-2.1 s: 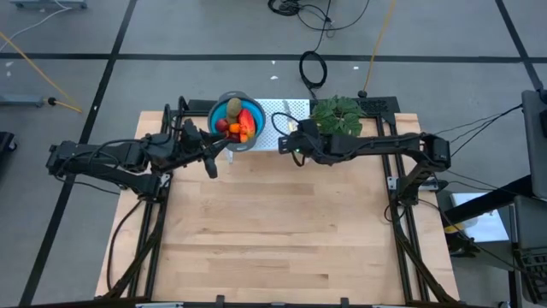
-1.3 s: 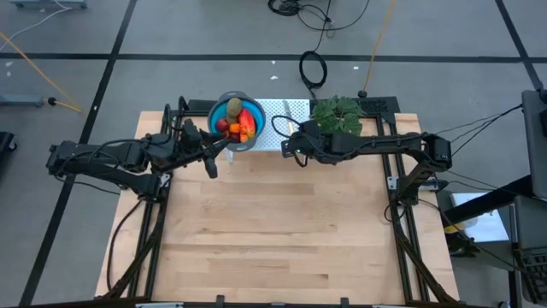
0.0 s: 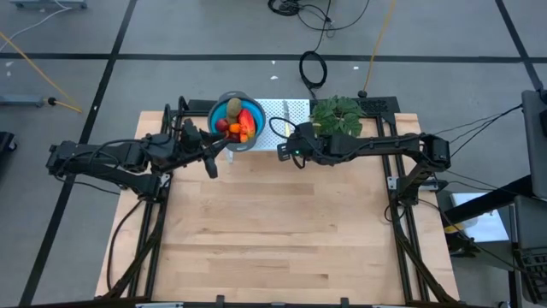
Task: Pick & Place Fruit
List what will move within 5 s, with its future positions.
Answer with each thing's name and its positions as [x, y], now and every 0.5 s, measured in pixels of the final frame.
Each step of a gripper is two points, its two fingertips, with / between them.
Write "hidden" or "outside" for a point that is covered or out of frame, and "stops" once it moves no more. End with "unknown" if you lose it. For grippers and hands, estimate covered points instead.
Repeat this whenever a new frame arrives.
blue and gray bowl: [237, 121] [237, 121] [237, 121] [237, 121] [237, 121] [237, 121] [239, 123] [242, 124] [245, 124] [248, 124] [250, 124]
brown kiwi: [233, 108] [233, 108] [233, 108] [233, 108] [233, 108] [236, 108] [239, 109] [242, 110] [245, 110] stops
long red fruit: [246, 122] [246, 122] [246, 122] [246, 122] [246, 122] [248, 123] [250, 125] [252, 127] [255, 126] [258, 126] [260, 126]
red apple: [222, 126] [222, 126] [222, 126] [222, 126] [222, 126] [223, 125] [225, 125] [227, 126] [230, 126] [233, 126] [235, 127]
small orange: [235, 128] [235, 128] [235, 128] [235, 128] [235, 128] [236, 128] [238, 130] [240, 131] [243, 131] [246, 131] [248, 131]
robot's left gripper: [228, 133]/[231, 138] [211, 122]/[215, 126] [191, 112]/[196, 113] [197, 116]/[201, 116] [199, 116]/[204, 116] [204, 116]/[208, 116] [212, 115]/[216, 115] [196, 118]/[200, 118] [210, 121]/[214, 121] [215, 121]/[219, 121] [220, 122]/[223, 122]
robot's right gripper: [292, 141]/[292, 141] [303, 126]/[303, 126] [309, 124]/[309, 124] [314, 124]/[314, 124] [330, 142]/[330, 142] [341, 139]/[341, 139] stops

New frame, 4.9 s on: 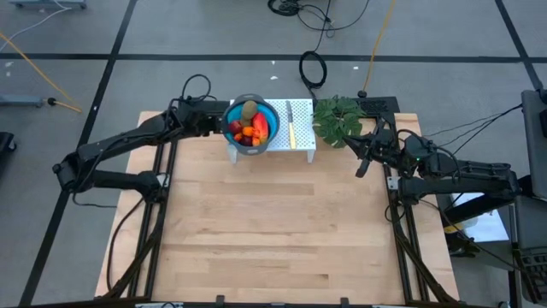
robot's left gripper: [220, 123]/[224, 123] [208, 118]/[212, 119] [213, 124]/[216, 126] [220, 148]/[221, 152] [216, 165]/[217, 170] [208, 164]/[208, 169] [212, 168]/[212, 173] [214, 173]/[214, 178] stops
robot's right gripper: [342, 136]/[342, 136] [342, 141]/[342, 141] [347, 154]/[347, 154] [348, 156]/[348, 156] [348, 160]/[348, 160] [354, 161]/[354, 161] [351, 159]/[351, 159] [343, 174]/[343, 174] [344, 171]/[344, 171] stops

